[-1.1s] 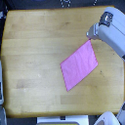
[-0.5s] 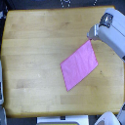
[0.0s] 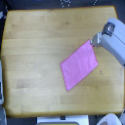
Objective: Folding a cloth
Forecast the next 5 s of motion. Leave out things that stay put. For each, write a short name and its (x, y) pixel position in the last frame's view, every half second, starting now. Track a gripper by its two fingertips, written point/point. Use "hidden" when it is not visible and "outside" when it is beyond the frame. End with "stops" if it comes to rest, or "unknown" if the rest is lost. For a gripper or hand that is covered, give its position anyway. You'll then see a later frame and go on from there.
pink cloth: (79, 65) (79, 65) (79, 65) (79, 65) (79, 65) (79, 64) (80, 63) (81, 62) (81, 62) (81, 62) (78, 64)
robot gripper: (91, 43)/(94, 46) (89, 52)/(93, 55) (89, 53)/(92, 56) (88, 53)/(91, 56) (88, 52)/(91, 56) (88, 51)/(91, 55) (90, 51)/(92, 54) (92, 52)/(93, 53) (92, 51)/(93, 52) (91, 50)/(92, 51) (83, 55)/(84, 57)

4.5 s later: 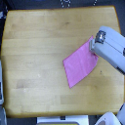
pink cloth: (81, 62) (78, 64) (75, 66) (72, 69) (70, 71) (70, 72) (70, 72) (69, 72) (68, 73) stops
robot gripper: (91, 50)/(92, 51) (83, 55)/(84, 57) (76, 61)/(77, 62) (68, 65)/(69, 67) (62, 68)/(64, 70) (61, 68)/(64, 71) (59, 68)/(64, 72) (59, 65)/(64, 69) (60, 62)/(64, 66) (61, 58)/(65, 62) (64, 49)/(69, 54)

